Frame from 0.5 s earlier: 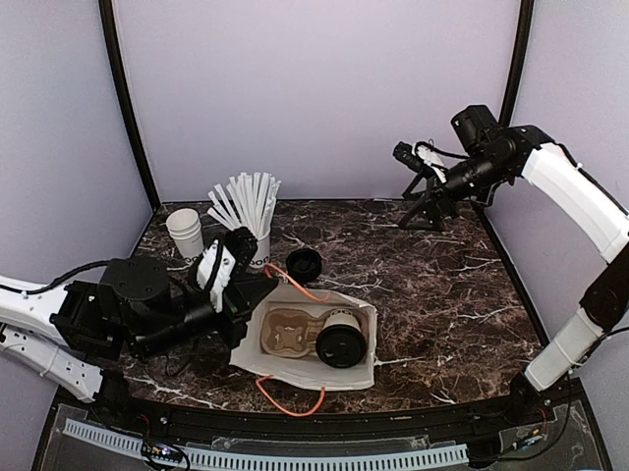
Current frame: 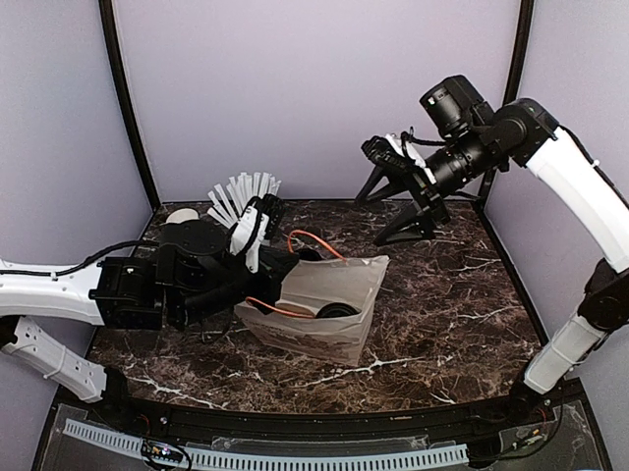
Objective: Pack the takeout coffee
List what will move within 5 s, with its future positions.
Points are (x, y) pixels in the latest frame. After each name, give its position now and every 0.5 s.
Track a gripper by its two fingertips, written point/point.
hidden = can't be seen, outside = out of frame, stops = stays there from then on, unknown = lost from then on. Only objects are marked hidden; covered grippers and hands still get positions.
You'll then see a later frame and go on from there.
white paper bag with orange handles: (314, 308) (319, 310) (323, 312) (328, 310) (334, 308) (324, 293) (312, 282) stops
robot's left gripper: (296, 257)/(297, 257) (298, 253)/(299, 253) (285, 253)/(286, 253) (294, 268)/(295, 269) (296, 274)/(296, 275) (284, 252)/(285, 253) (278, 238)/(287, 240) (243, 180)/(271, 191) (169, 191)/(189, 187) (195, 213)/(209, 209) (193, 211)/(206, 207)
robot's right gripper: (376, 241)/(358, 204) (351, 317)/(333, 289) (352, 326)/(329, 291) (367, 346)/(340, 307) (353, 325)/(328, 277) (343, 289)/(324, 231) (357, 183)/(363, 127) (425, 195)/(439, 162) (417, 227)/(432, 206) (415, 233)/(429, 213) (414, 233)/(427, 213)

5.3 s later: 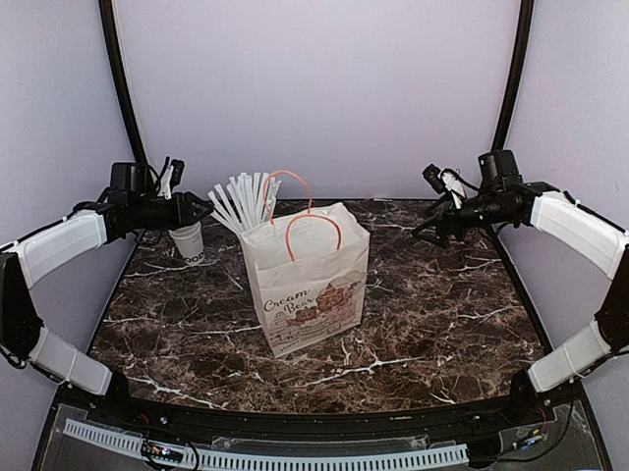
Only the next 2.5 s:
white wrapped straw: (235, 224) (235, 224) (229, 214) (220, 200) (211, 187) (238, 222)
robot's left gripper: (201, 213)/(212, 209) (211, 217)/(215, 215) (212, 207)/(212, 207) (177, 149)/(178, 149) (163, 154)/(163, 154) (193, 197)/(194, 197)

